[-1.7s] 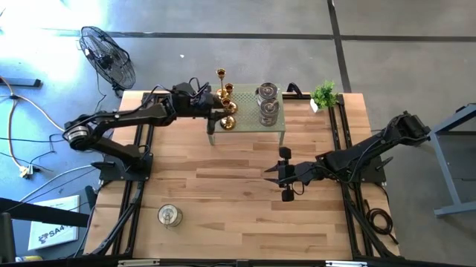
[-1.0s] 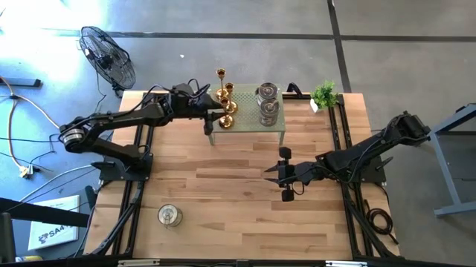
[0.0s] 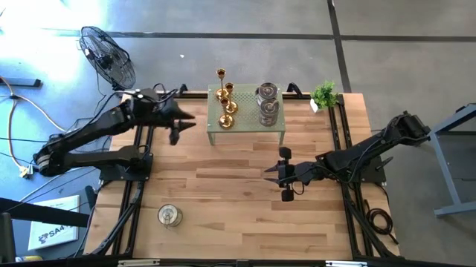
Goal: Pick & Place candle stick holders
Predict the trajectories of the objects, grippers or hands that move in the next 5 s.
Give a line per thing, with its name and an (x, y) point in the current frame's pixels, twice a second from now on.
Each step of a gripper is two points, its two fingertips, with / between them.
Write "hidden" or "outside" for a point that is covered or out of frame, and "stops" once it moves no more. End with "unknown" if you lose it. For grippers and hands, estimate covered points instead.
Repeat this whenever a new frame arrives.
robot's left gripper: (196, 116)/(197, 122) (191, 135)/(189, 141) (190, 126)/(190, 133) (182, 130)/(180, 148) (181, 147)/(173, 167) (181, 149)/(172, 168) (179, 153)/(168, 172) (180, 151)/(171, 171) (181, 149)/(173, 170) (180, 152)/(171, 172) (182, 159)/(172, 177)
robot's right gripper: (264, 178)/(264, 172) (263, 179)/(263, 173) (263, 180)/(263, 174) (263, 180)/(263, 174) (263, 181)/(263, 175) (262, 181)/(262, 175) (264, 188)/(264, 182) (264, 189)/(264, 183) (264, 189)/(264, 183) (266, 193)/(266, 187) (267, 195)/(267, 189)

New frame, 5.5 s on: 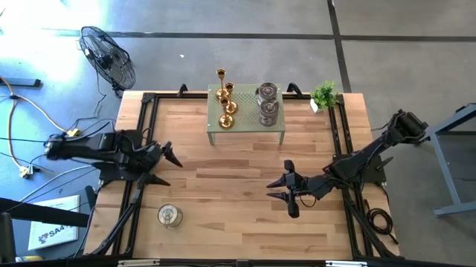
robot's left gripper: (182, 167)/(171, 185) (185, 174)/(175, 194) (177, 195)/(163, 213) (171, 202)/(155, 219) (174, 205)/(158, 221) (176, 209)/(161, 226) (179, 210)/(164, 227) (184, 206)/(170, 224) (187, 209)/(174, 226) stops

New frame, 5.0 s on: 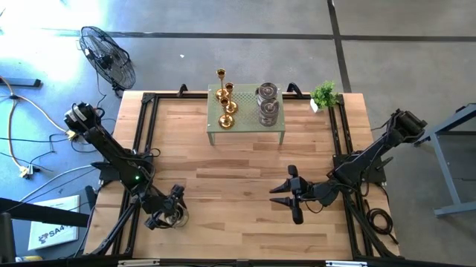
glass candle jar with metal lid: (176, 216) (178, 213) (183, 212) (190, 212) (193, 212) stops
robot's left gripper: (186, 209)/(173, 227) (189, 205)/(179, 223) (193, 206)/(184, 223) (201, 207)/(191, 226) (201, 204)/(192, 223) stops
robot's right gripper: (270, 200)/(270, 194) (270, 200)/(270, 194) (270, 200)/(270, 194) (271, 208)/(270, 201) (279, 225)/(274, 216) (283, 229)/(276, 220) (278, 223)/(272, 213) (277, 222)/(271, 210) (279, 227)/(268, 203) (277, 223)/(267, 199) (276, 221)/(267, 197)

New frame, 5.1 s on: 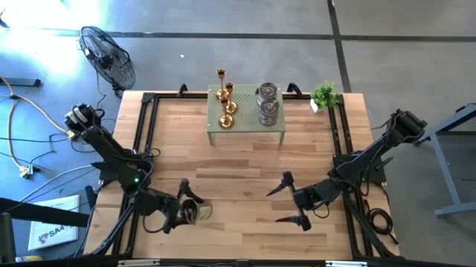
glass candle jar with metal lid: (196, 211) (212, 210) (229, 215) (232, 210) (232, 211) (232, 211) (232, 211) (232, 211) (231, 207) (236, 201) (250, 195)
robot's left gripper: (203, 203)/(195, 223) (217, 202)/(210, 221) (237, 210)/(229, 229) (239, 203)/(233, 222) (240, 203)/(233, 222) (240, 203)/(233, 222) (240, 203)/(234, 223) (240, 205)/(233, 224) (241, 206)/(233, 229) (237, 207)/(229, 232) (212, 206)/(208, 232)
robot's right gripper: (276, 221)/(267, 197) (271, 217)/(265, 192) (251, 225)/(247, 201) (240, 220)/(241, 197) (235, 221)/(236, 198) (233, 218)/(235, 196) (232, 217)/(234, 194) (231, 216)/(232, 195) (231, 213)/(234, 192) (233, 210)/(237, 189) (248, 205)/(254, 184)

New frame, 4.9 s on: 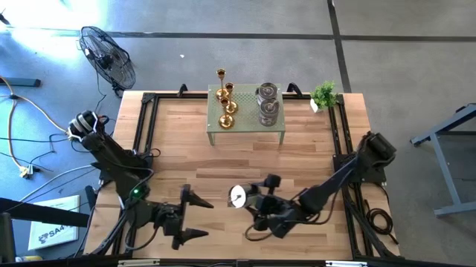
glass candle jar with metal lid: (244, 197) (274, 188) (306, 162) (319, 139) (321, 131) (314, 130) (300, 126) (286, 121) (276, 121) (274, 120) (278, 118)
robot's left gripper: (216, 208)/(211, 234) (210, 206)/(207, 231) (210, 211)/(203, 238) (214, 209)/(212, 235) (225, 205)/(224, 231) (230, 202)/(229, 227) (230, 208)/(227, 233) (228, 209)/(226, 235) stops
robot's right gripper: (243, 205)/(249, 185) (271, 198)/(280, 175) (298, 174)/(311, 151) (317, 144)/(330, 123) (311, 142)/(323, 126) (306, 137)/(320, 127) (294, 134)/(308, 123) (281, 130)/(293, 118) (270, 130)/(281, 117) (267, 129)/(278, 116) (268, 126)/(279, 112)

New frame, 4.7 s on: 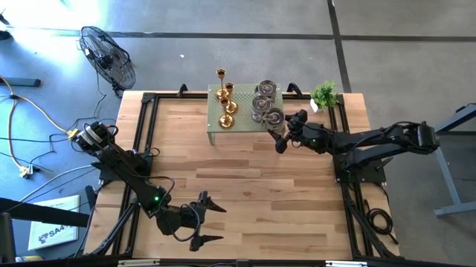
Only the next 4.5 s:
robot's left gripper: (227, 212)/(224, 238) (227, 212)/(224, 238) (227, 212)/(224, 237) (227, 212)/(224, 237) (227, 212)/(224, 237) (227, 214)/(223, 239) (227, 214)/(223, 239) (227, 215)/(223, 240) (227, 213)/(223, 238) (216, 200)/(215, 211)
robot's right gripper: (267, 129)/(278, 116) (268, 124)/(279, 111) (267, 122)/(278, 109) (266, 120)/(276, 106) (258, 120)/(268, 107) (256, 120)/(266, 105) (256, 115)/(266, 100) (258, 112)/(268, 95) (282, 131)/(283, 108) (301, 148)/(299, 134)

